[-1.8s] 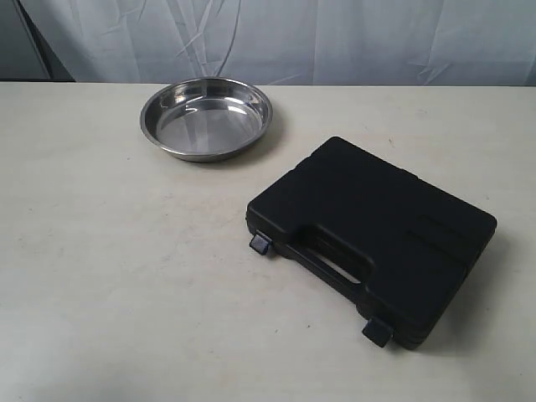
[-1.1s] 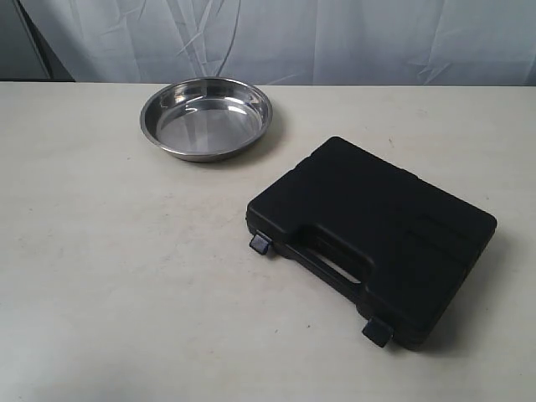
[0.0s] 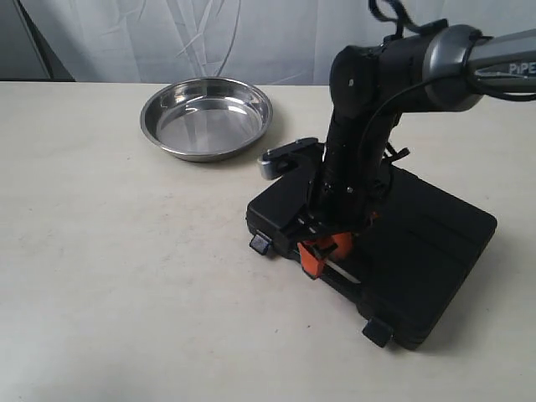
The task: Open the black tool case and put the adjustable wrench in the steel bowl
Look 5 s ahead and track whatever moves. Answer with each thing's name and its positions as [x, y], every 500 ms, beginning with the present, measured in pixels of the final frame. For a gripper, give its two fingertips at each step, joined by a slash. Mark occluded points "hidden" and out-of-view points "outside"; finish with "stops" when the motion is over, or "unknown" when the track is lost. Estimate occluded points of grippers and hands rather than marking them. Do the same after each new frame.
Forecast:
black tool case: [371, 239] [371, 239] [371, 238] [372, 239] [394, 227] [410, 226] [413, 236] stops
adjustable wrench with black handle: hidden hidden hidden [373, 257] [379, 256] stops
robot's right gripper: [307, 270]/[333, 252] [303, 270]/[331, 251] [311, 274]/[324, 265] [309, 223]/[322, 214] [429, 98]/[441, 90] [529, 63]/[530, 63] [347, 142]/[347, 142] [340, 256]/[340, 256] [449, 203]/[449, 203] [376, 194]/[376, 194] [355, 225]/[387, 221]

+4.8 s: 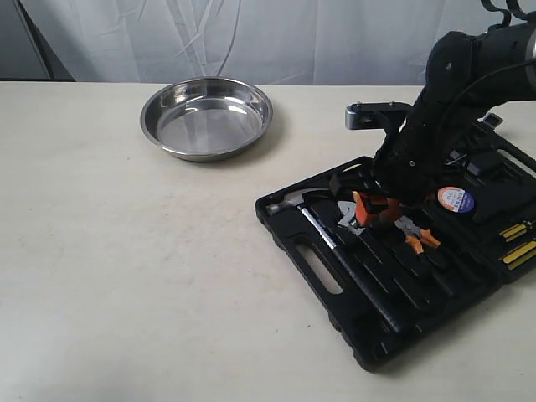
adjustable wrench with black handle: [384, 255] [381, 254] [378, 252] [373, 243] [342, 170] [279, 97] [265, 62] [280, 52] [273, 56] [260, 70] [253, 92]
round steel bowl: [206, 118] [206, 118] [206, 118] [206, 118] [206, 118] [206, 118] [206, 118] [206, 118] [206, 118] [206, 118] [220, 122]
robot's right gripper: [357, 218]/[383, 215] [357, 246]/[387, 241] [357, 254]/[377, 250] [356, 228]/[370, 225] [332, 155]/[347, 153] [258, 74]/[271, 77] [248, 80]/[258, 79] [275, 39]/[284, 39] [269, 49]/[277, 50] [258, 51]/[265, 51] [251, 85]/[258, 85]

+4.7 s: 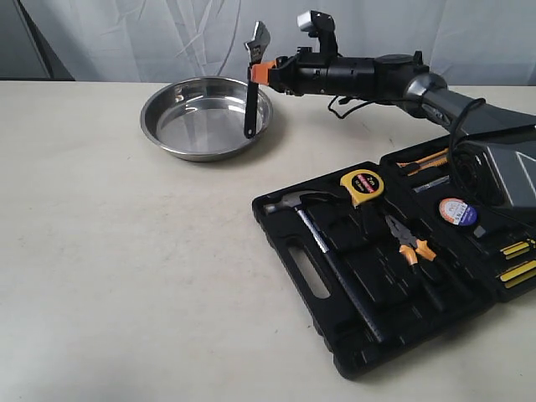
adjustable wrench with black handle: [254, 79] [252, 100] [275, 124] [264, 135] [254, 146] stops
round steel bowl: [206, 118] [229, 124] [254, 137] stops
robot's right gripper: [252, 70]/[259, 69] [249, 94]/[255, 95] [272, 111]/[275, 112] [264, 111]/[272, 114] [343, 27]/[343, 27] [449, 110]/[449, 110] outside outside outside stops

